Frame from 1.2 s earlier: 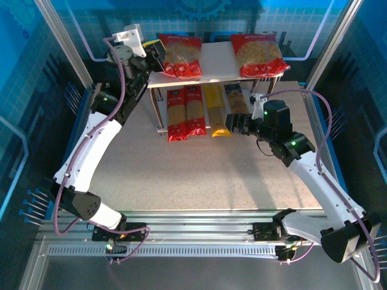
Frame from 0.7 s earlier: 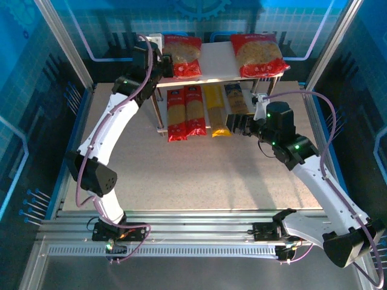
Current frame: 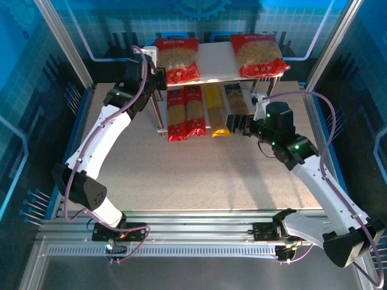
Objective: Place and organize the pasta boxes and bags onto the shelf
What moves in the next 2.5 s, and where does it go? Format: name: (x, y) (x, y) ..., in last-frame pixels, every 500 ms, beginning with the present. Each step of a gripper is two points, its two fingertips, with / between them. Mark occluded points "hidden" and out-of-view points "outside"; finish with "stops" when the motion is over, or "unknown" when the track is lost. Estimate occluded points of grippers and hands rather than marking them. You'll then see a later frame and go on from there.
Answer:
left gripper: (145, 69)/(160, 69) (139, 70)/(157, 70) (115, 116)/(132, 112) (119, 139)/(132, 138) (123, 141)/(137, 139) (125, 139)/(143, 137)
right gripper: (242, 115)/(255, 112) (244, 117)/(258, 113) (266, 126)/(279, 123) (274, 143)/(287, 142) (273, 146)/(286, 145) (269, 144)/(283, 142)

